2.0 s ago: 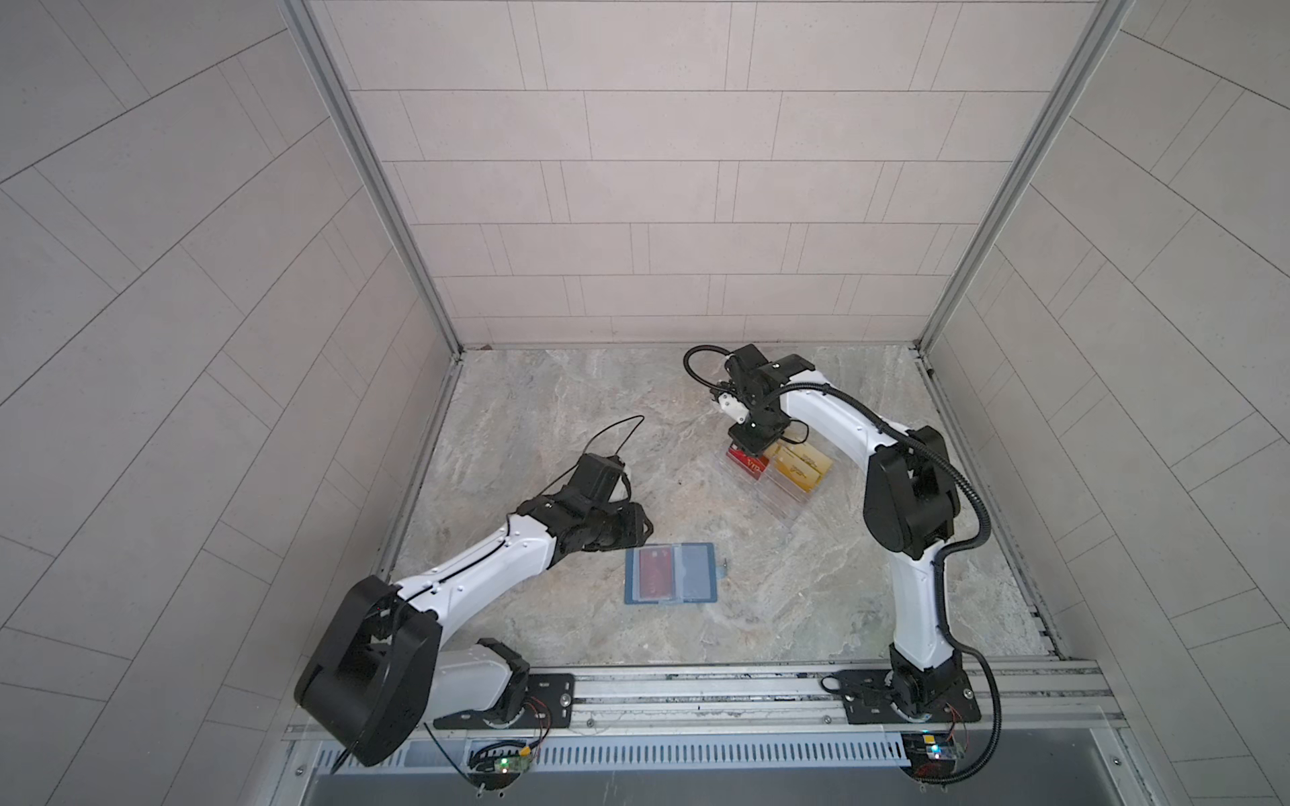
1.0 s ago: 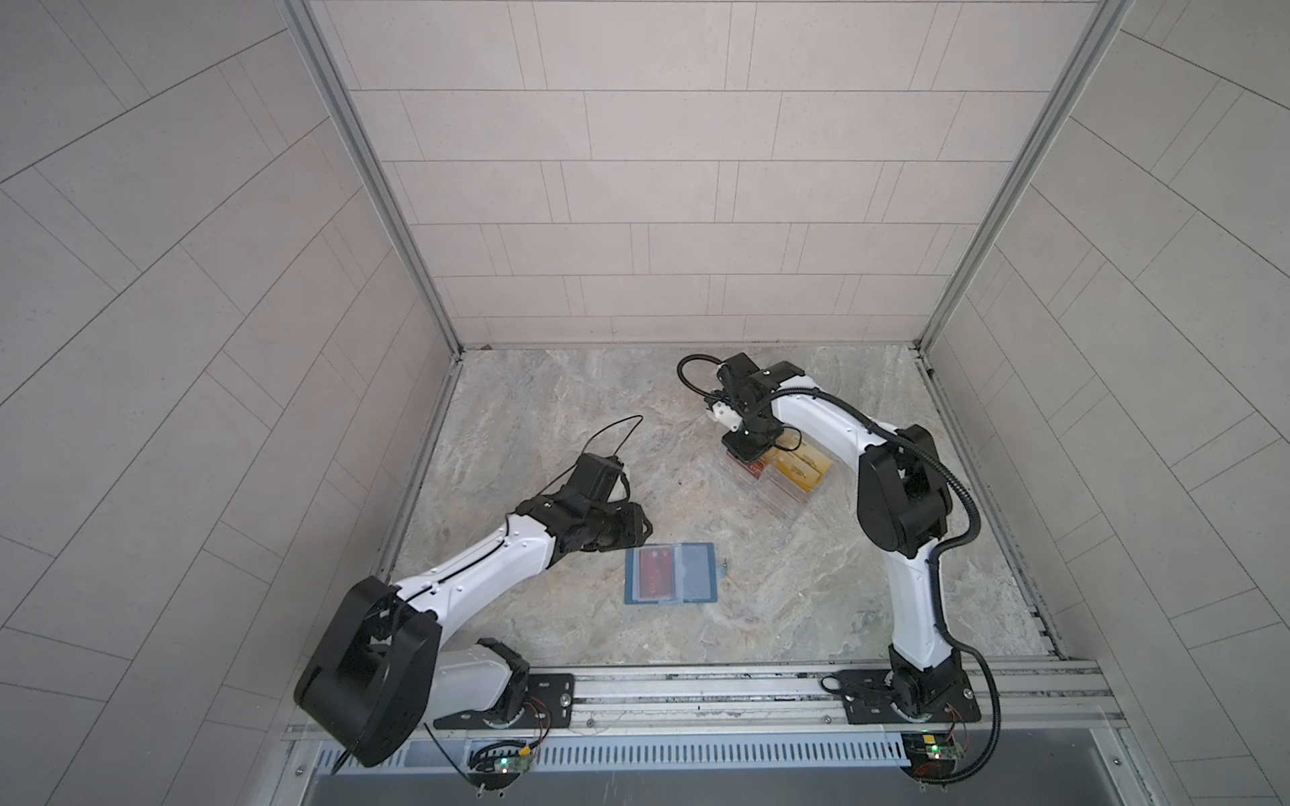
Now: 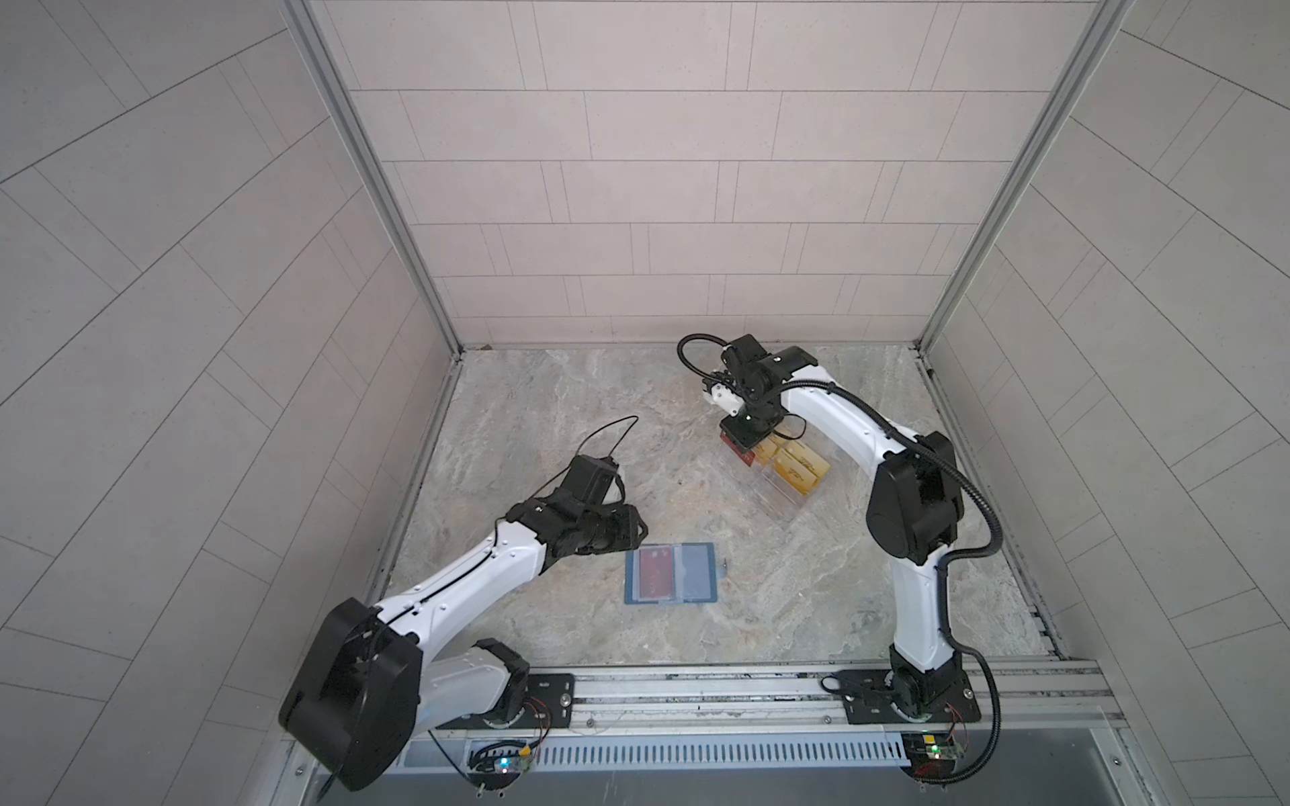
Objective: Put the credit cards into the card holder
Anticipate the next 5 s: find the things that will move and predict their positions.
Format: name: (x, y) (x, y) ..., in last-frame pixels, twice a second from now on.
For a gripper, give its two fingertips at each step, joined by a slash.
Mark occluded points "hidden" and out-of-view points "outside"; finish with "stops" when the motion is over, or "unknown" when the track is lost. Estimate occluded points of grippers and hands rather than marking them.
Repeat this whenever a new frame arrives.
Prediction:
red credit card: (738, 445) (706, 530) (681, 553) (681, 556) (683, 558) (681, 559) (681, 562) (680, 566) stops
left gripper: (647, 528)/(643, 540) (643, 543)/(637, 555) (647, 552)/(643, 566) (651, 558)/(645, 572) stops
right gripper: (728, 431)/(744, 445) (709, 522)/(714, 532) (685, 547)/(689, 555) (685, 550)/(689, 558) (687, 554)/(691, 562) (685, 554)/(689, 562) (685, 556)/(689, 564) (684, 560)/(688, 568) (678, 562)/(682, 570) stops

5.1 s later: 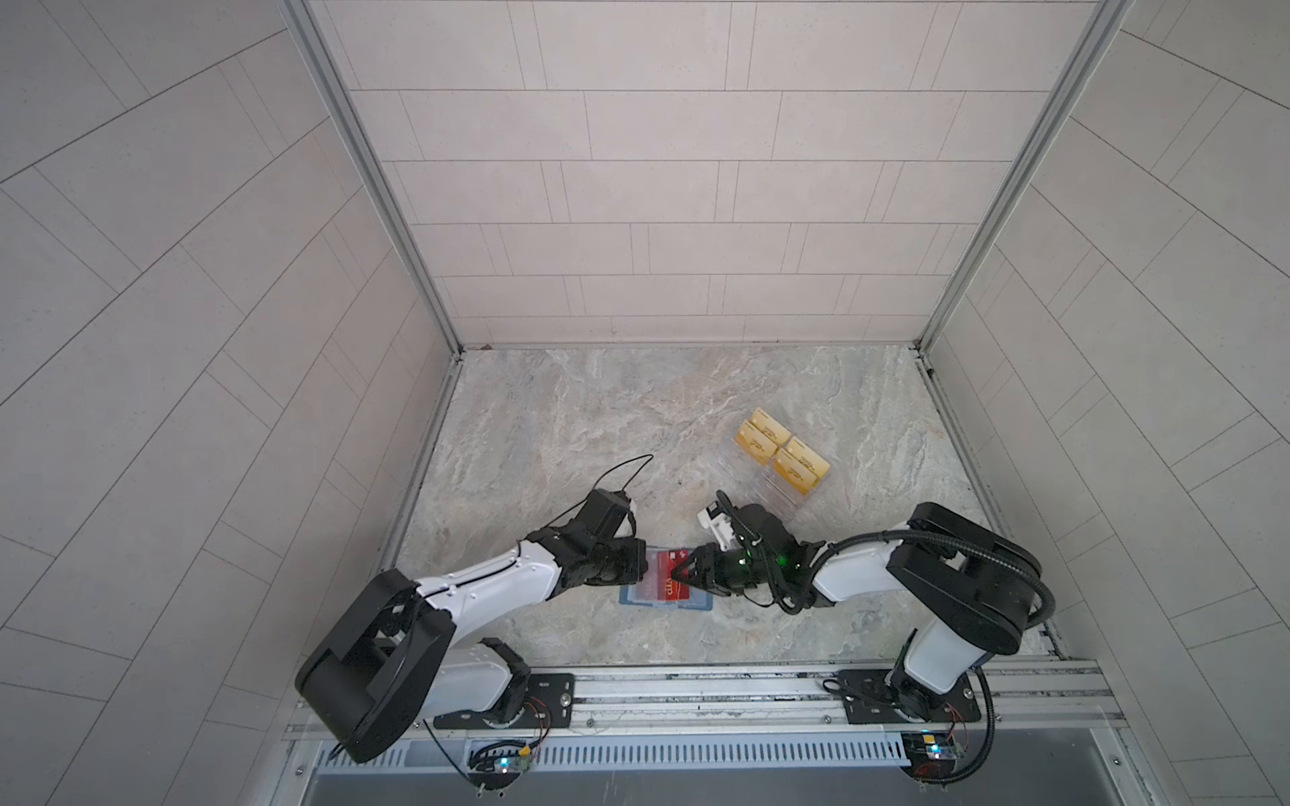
red credit card: (673, 574) (681, 574) (675, 576) (683, 574) (690, 573) (698, 572) (700, 573) (697, 574) (697, 574) (690, 575) (686, 577)
blue card holder: (667, 576) (677, 576) (673, 580) (682, 578) (690, 576) stops
right gripper: (673, 570)/(679, 580) (673, 570)/(681, 580) (661, 580)/(671, 592) (668, 580)/(679, 593) (676, 579)/(689, 594) (685, 578)/(699, 594) (689, 580)/(704, 598) (686, 580)/(701, 600) (687, 580)/(701, 599) (678, 581)/(692, 597) (673, 582)/(686, 598)

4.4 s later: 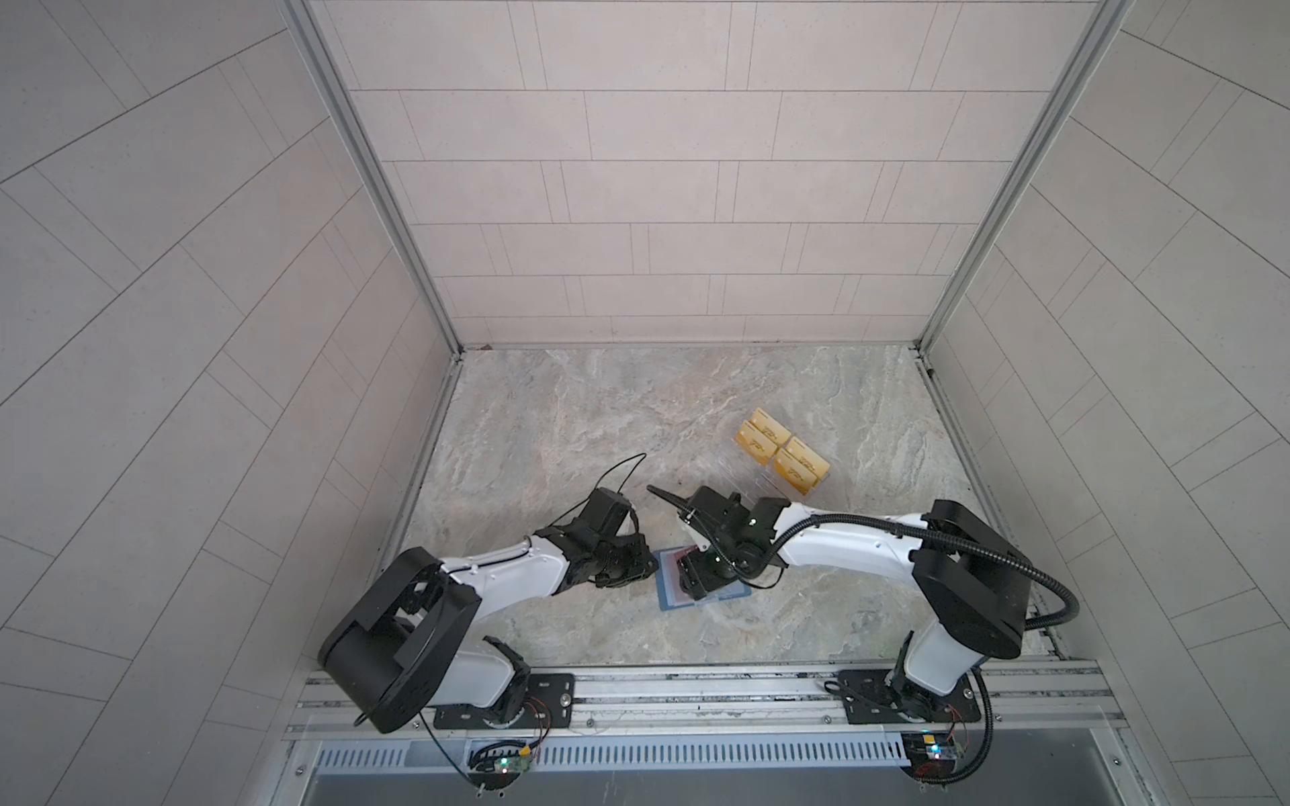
red credit card: (691, 574) (687, 577) (682, 580) (680, 581) (677, 582) (675, 582) (674, 581) (671, 580) (670, 580) (656, 578) (643, 576)
blue card holder: (701, 574) (699, 577) (696, 580) (694, 580) (693, 579) (691, 578) (691, 578) (690, 578) (689, 578) (675, 576) (666, 575)

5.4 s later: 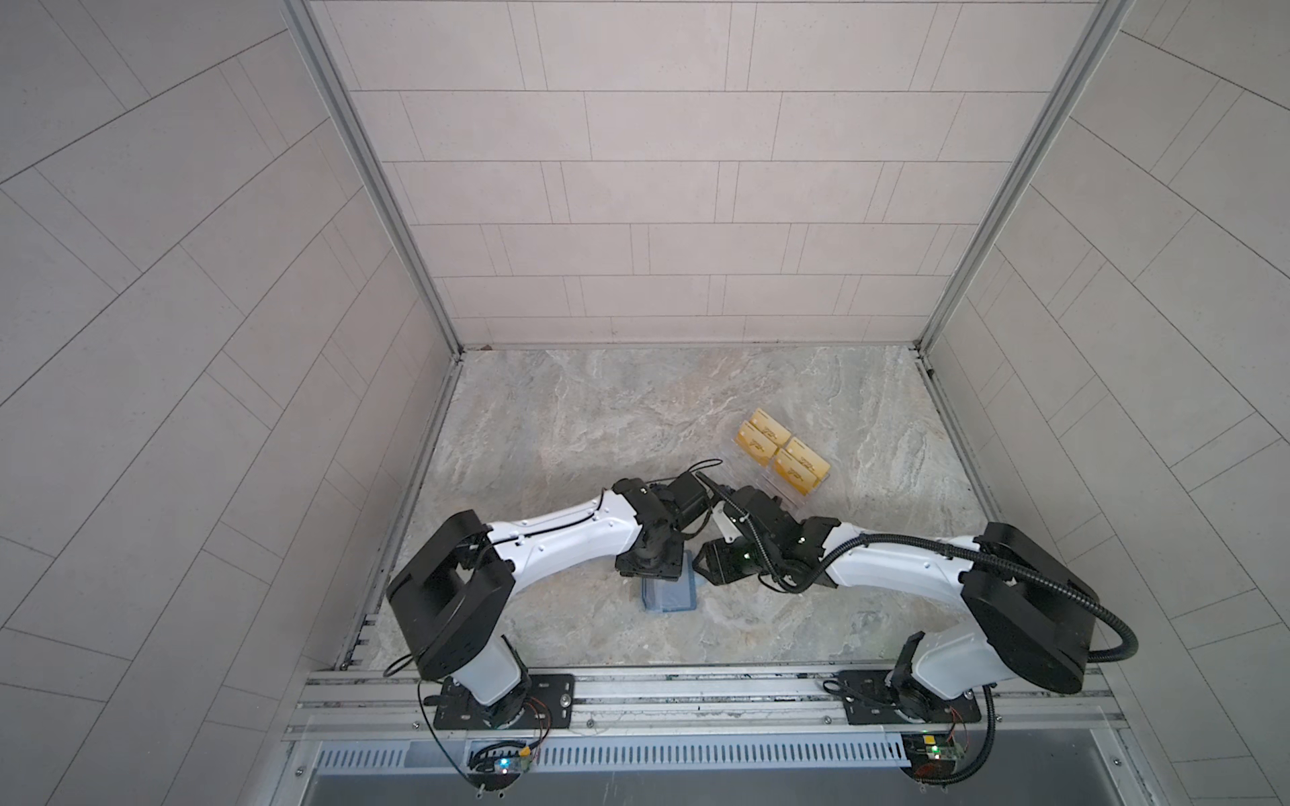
left gripper: (677, 572)/(661, 576) (703, 574)/(687, 578) (689, 566)/(677, 575) (674, 558)/(667, 571) (676, 575)/(670, 588) stops

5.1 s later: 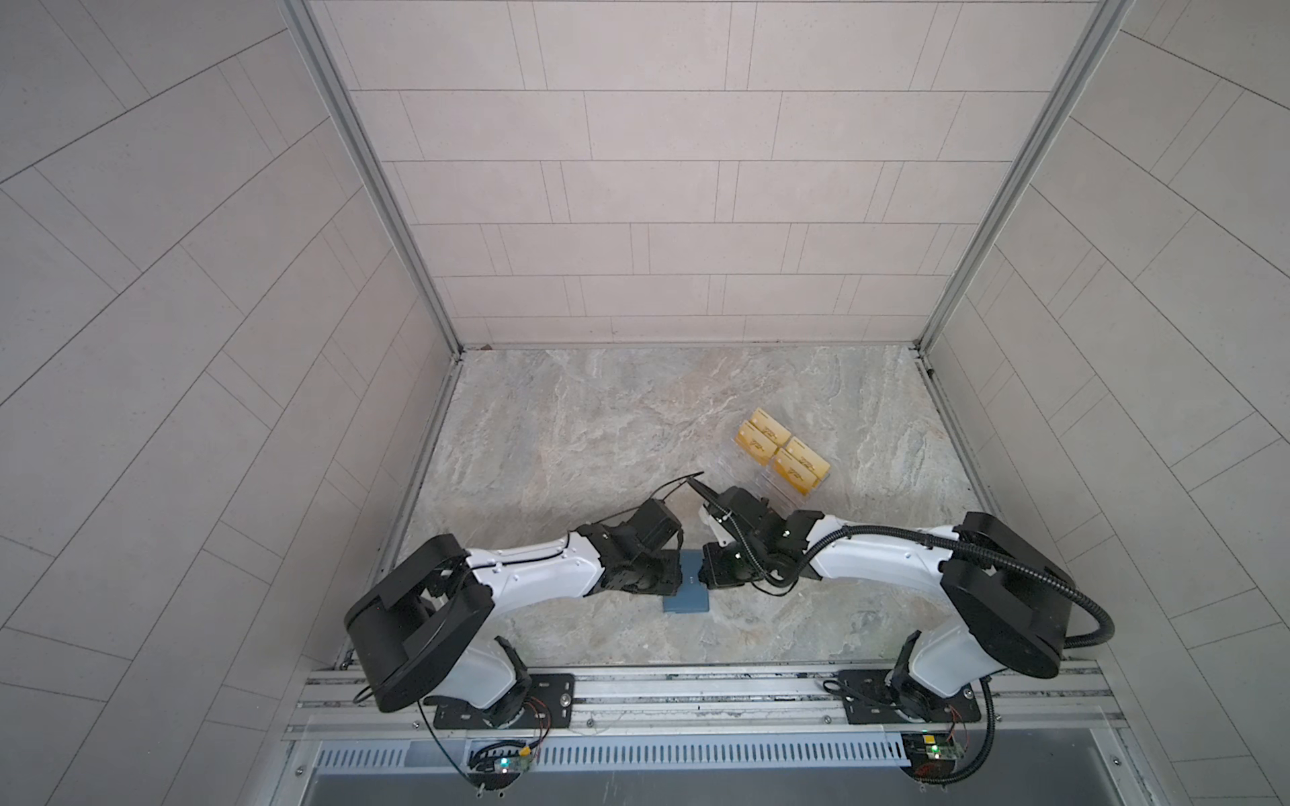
left gripper: (681, 580)/(673, 592) (681, 580)/(673, 592) (677, 578)/(671, 590) (673, 572)/(667, 586) (671, 574)/(663, 588) (657, 574)/(649, 588) (649, 569)/(641, 584) (657, 568)/(651, 582) (663, 576)/(657, 588) (663, 576)/(657, 588) (667, 566)/(660, 578)
right gripper: (699, 574)/(709, 588) (691, 572)/(701, 584) (687, 572)/(697, 586) (681, 576)/(691, 590) (675, 578)/(685, 592) (669, 577)/(678, 591) (668, 576)/(676, 590) (672, 575)/(683, 589) (683, 580)/(694, 594) (669, 588)/(679, 604) (671, 578)/(681, 593)

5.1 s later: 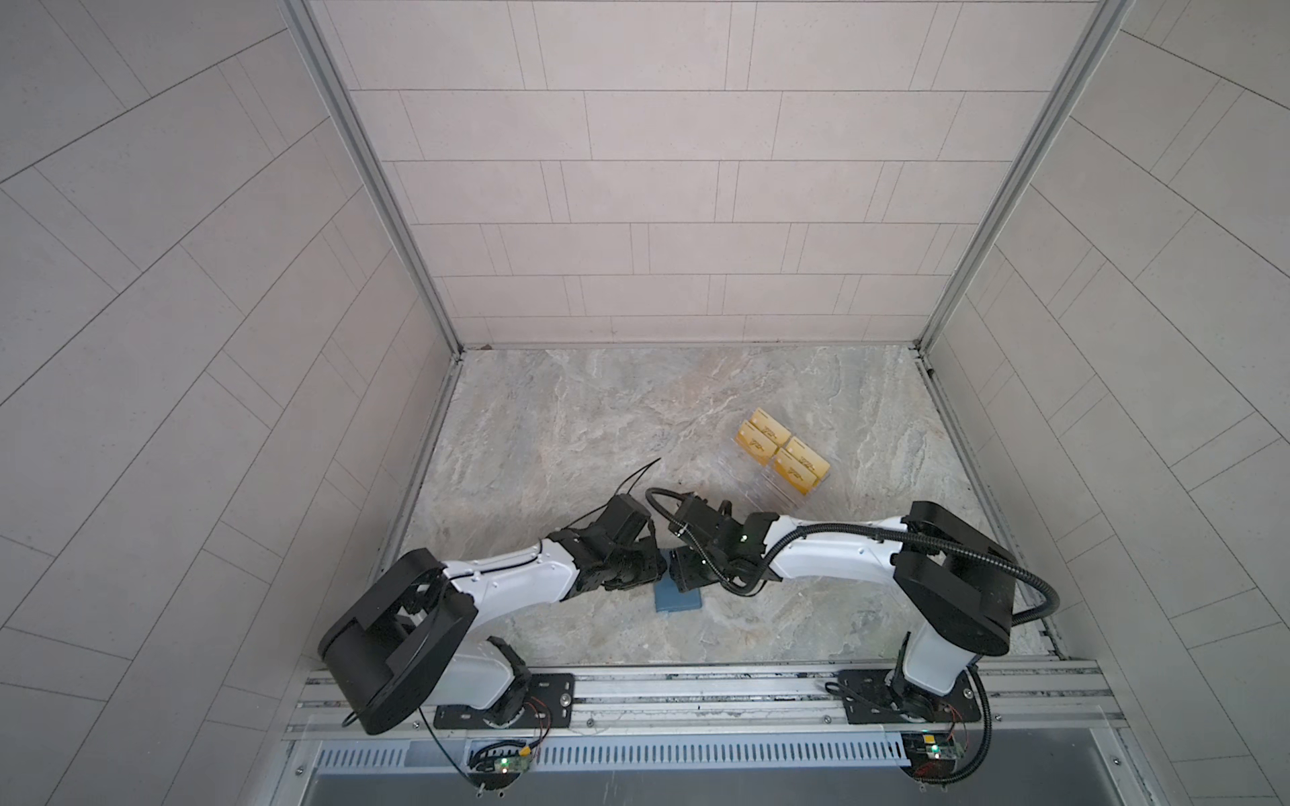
left gripper: (667, 564)/(661, 576) (680, 515)/(672, 529) (708, 452)/(701, 467) (730, 440)/(724, 456) (737, 447)/(731, 463) (740, 451)/(733, 467) (749, 444)/(743, 458) (755, 431)/(747, 447) (748, 439)/(741, 455) (741, 448)/(735, 464) (733, 458)/(729, 474)
right gripper: (671, 576)/(681, 590) (700, 544)/(709, 560) (752, 514)/(760, 530) (768, 520)/(776, 537) (783, 522)/(791, 538) (792, 520)/(800, 536) (802, 517)/(809, 533) (810, 514)/(814, 530) (815, 515)/(819, 531) (810, 509)/(815, 525) (805, 503)/(811, 519)

